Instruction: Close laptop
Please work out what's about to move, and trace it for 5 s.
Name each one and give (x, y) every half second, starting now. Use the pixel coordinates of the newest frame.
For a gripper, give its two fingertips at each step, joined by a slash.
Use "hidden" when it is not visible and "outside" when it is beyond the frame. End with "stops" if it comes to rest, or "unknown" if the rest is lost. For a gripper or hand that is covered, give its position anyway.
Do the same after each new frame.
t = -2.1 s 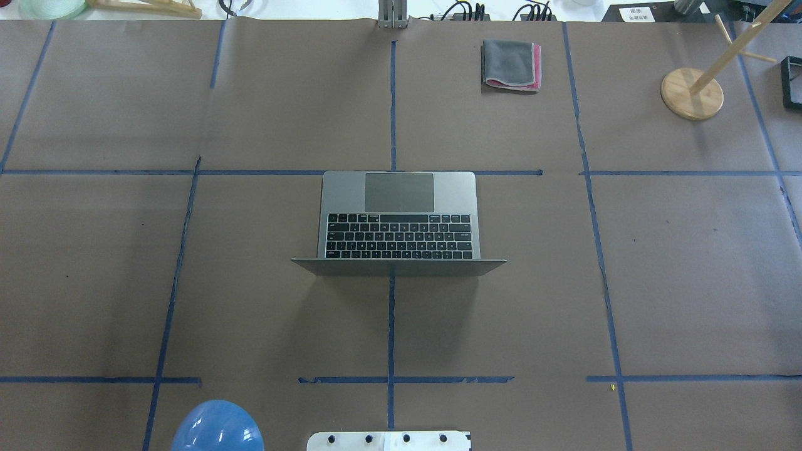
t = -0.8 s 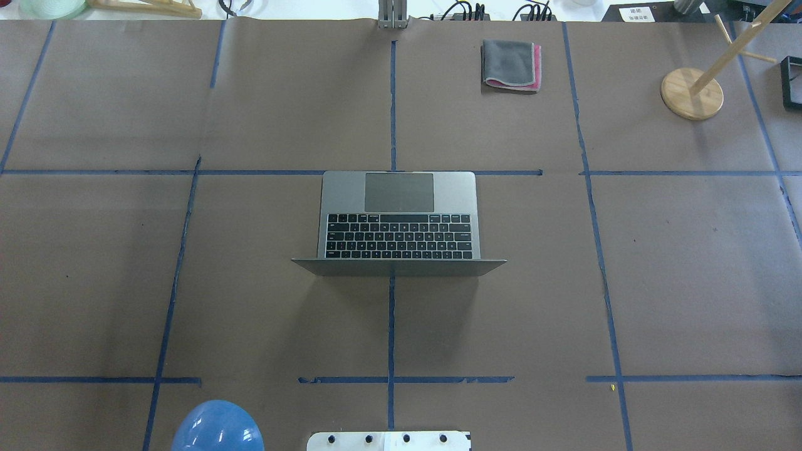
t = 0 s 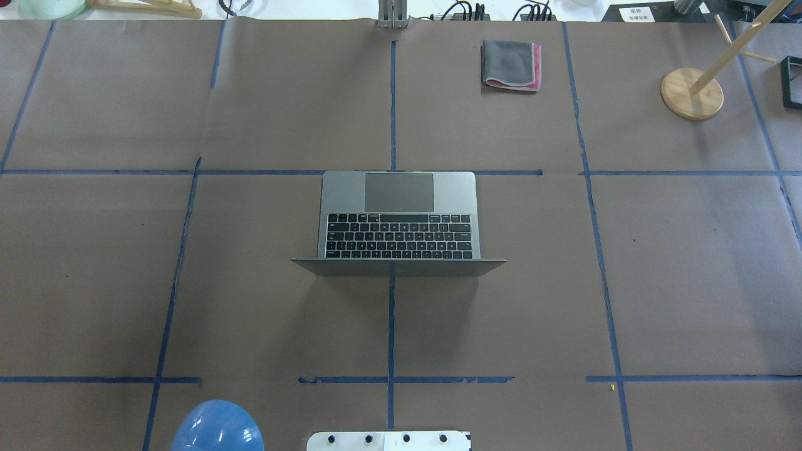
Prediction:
robot's left gripper: outside outside (36, 176)/(73, 168) (201, 257)/(202, 256) (270, 290)/(271, 290) (305, 292)/(305, 292) (330, 307)/(330, 307) (340, 300)/(341, 300) (333, 258)/(334, 258) (330, 231)/(331, 231) (334, 208)/(335, 208)
robot's right gripper: outside outside (794, 157)/outside (684, 230)/(684, 230) (534, 307)/(534, 307) (476, 320)/(476, 320) (461, 313)/(461, 313) (460, 298)/(460, 298) (464, 263)/(464, 263) (465, 233)/(465, 233) (456, 213)/(456, 213)

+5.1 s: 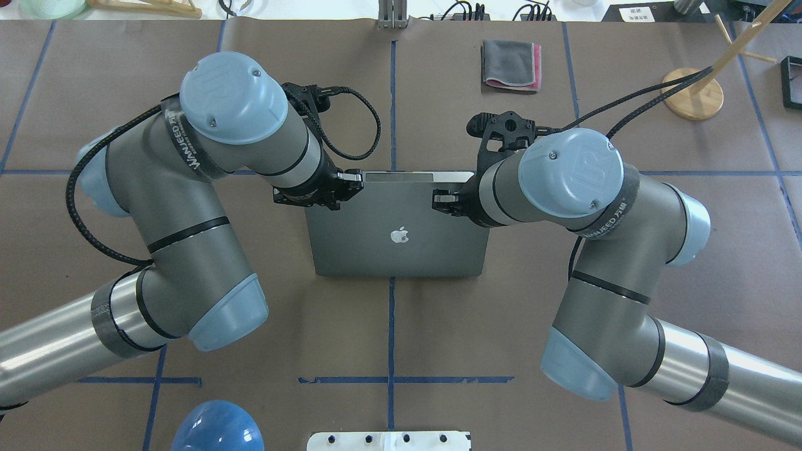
robot's left gripper: (335, 203)/(336, 203) (338, 193)/(339, 193) (342, 192)/(343, 192) (344, 191)/(344, 191) (347, 191)/(347, 191) (345, 193)/(345, 193) (336, 187)/(350, 185) (252, 160)/(301, 149) (134, 139)/(192, 132) outside/(51, 121) outside
robot's right gripper: (454, 209)/(454, 209) (444, 194)/(444, 194) (435, 184)/(435, 184) (435, 173)/(435, 173) (440, 161)/(440, 161) (443, 154)/(443, 154) (448, 144)/(462, 147) (519, 136)/(568, 144) (684, 160)/(740, 151) outside outside

